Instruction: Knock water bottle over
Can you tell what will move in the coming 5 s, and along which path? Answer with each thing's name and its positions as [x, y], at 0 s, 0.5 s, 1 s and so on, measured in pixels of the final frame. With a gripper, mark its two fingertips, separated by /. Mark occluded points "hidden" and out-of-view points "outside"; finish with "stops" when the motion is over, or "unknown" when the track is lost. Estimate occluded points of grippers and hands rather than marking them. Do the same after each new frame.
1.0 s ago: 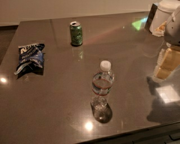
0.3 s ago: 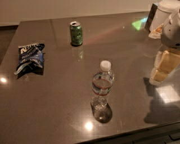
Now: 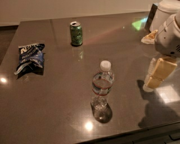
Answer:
clear plastic water bottle: [102, 86] [102, 86] [102, 86] [102, 86] [102, 86] [102, 86] [102, 86] [102, 83] [103, 77] [106, 70] [107, 66]
robot gripper: [147, 89]/[142, 41] [131, 96]/[128, 47] [121, 99]/[121, 51] [115, 101]/[116, 54] [109, 102]/[111, 57] [103, 102]/[105, 59] [96, 101]/[100, 61] [94, 89]/[96, 68] [94, 80]/[97, 65] [96, 73]/[98, 58] [97, 71]/[98, 56]

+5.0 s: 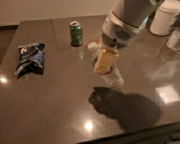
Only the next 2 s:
robot gripper: [97, 71]/[98, 56] [98, 71]/[99, 56] [99, 72]/[99, 58] [99, 74]/[99, 60] [99, 77]/[99, 63]

